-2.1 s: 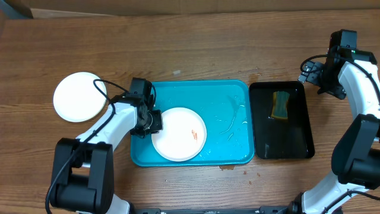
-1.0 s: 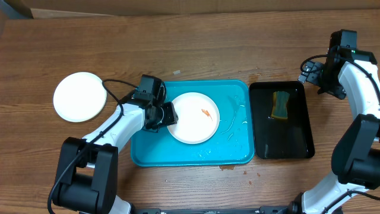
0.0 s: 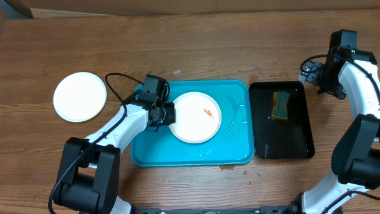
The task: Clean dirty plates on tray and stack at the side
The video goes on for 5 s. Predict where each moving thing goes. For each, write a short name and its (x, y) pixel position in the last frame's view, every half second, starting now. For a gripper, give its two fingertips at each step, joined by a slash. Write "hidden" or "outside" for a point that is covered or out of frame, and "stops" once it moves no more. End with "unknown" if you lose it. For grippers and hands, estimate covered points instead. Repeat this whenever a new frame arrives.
robot's right gripper: (305, 80)/(332, 92) (305, 80)/(332, 91) (296, 76)/(321, 89) (276, 93)/(292, 101) (271, 113)/(285, 116) (270, 114)/(288, 118) (271, 116)/(290, 120) (278, 118)/(279, 118) (270, 109)/(286, 112) (269, 98)/(285, 101) (274, 107)/(283, 109)

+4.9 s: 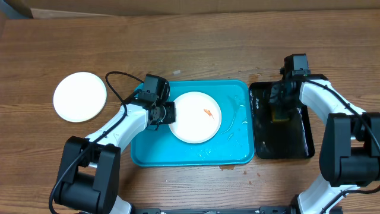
green and yellow sponge: (280, 109) (281, 125) (280, 128) (281, 128) (278, 125) (277, 124) (278, 120) (280, 116) (280, 113) (279, 112) (281, 110)
robot's right gripper: (274, 100)/(282, 101) (272, 118)/(283, 120) (272, 120)/(288, 123) (272, 128)/(285, 130) (274, 123)/(281, 125) (277, 123)/(278, 123) (276, 117)/(276, 117) (279, 107)/(279, 107) (281, 109)/(281, 109) (279, 109)/(280, 109) (284, 104)/(284, 104)

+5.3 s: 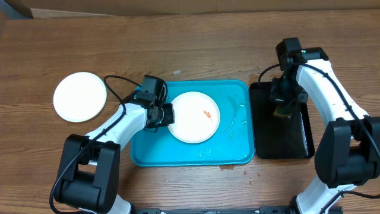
green and yellow sponge: (283, 108) (285, 108) (282, 107) (257, 106) (227, 105) (210, 109) (210, 115) (211, 117) (205, 121) (217, 106) (259, 103)
robot's right gripper: (285, 103)/(285, 103) (285, 104)/(285, 104) (283, 101)/(283, 101) (278, 103)/(278, 103) (224, 90)/(225, 90) (211, 104)/(211, 104) (214, 110)/(214, 110) (210, 113)/(211, 113) (202, 119)/(202, 119) (201, 102)/(201, 102) (271, 94)/(271, 94)

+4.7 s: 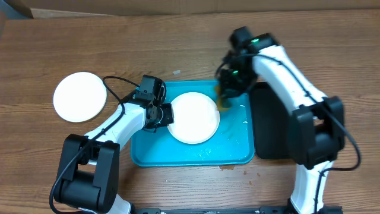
white plate with orange stain: (193, 118) (193, 118) (193, 118) (193, 118) (195, 115) (198, 102) (215, 87) (244, 85) (280, 97) (289, 101) (285, 103)
green and yellow sponge: (223, 98) (283, 106) (282, 109) (283, 106) (282, 106) (282, 106) (282, 106) (282, 106) hidden hidden hidden
robot's left gripper: (167, 119)/(168, 119) (166, 119)/(168, 119) (166, 119)/(169, 119) (165, 120)/(170, 119) (169, 119)/(169, 119) (167, 98)/(167, 98) (172, 76)/(172, 76) (218, 76)/(218, 76) (255, 87)/(255, 87) (268, 84)/(268, 84) (281, 81)/(281, 81)
robot's right gripper: (225, 97)/(226, 97) (283, 102)/(283, 102) (279, 107)/(291, 109) (293, 81)/(319, 89) (313, 78)/(341, 90) stops

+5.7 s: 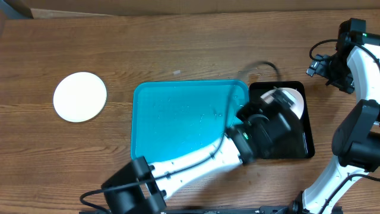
white plate with orange stain: (279, 107) (220, 77) (109, 73) (89, 83) (74, 91) (78, 90) (79, 96) stops
robot's left gripper: (256, 97)/(256, 97) (186, 77)/(186, 77) (86, 94)/(86, 94) (48, 112)/(48, 112) (59, 110)/(59, 110) (62, 111)/(62, 111) (54, 120)/(64, 104) (86, 95)/(99, 77) (103, 91)/(122, 77) (98, 94)/(118, 80) (97, 94)/(118, 80)

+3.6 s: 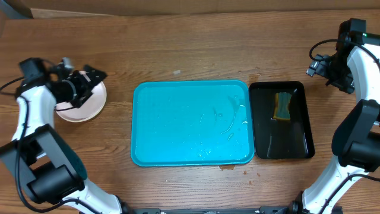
robot's left gripper: (95, 91)/(108, 74) (101, 92)/(121, 78) (97, 94)/(118, 80) stops
robot's right gripper: (313, 77)/(341, 89) (313, 77)/(341, 89) (313, 77)/(341, 89) (313, 76)/(341, 88) (303, 45)/(342, 55) (369, 122)/outside (336, 109)/outside (293, 114)/(329, 108) (282, 117)/(315, 112) (270, 124)/(300, 118) (267, 126)/(299, 117)

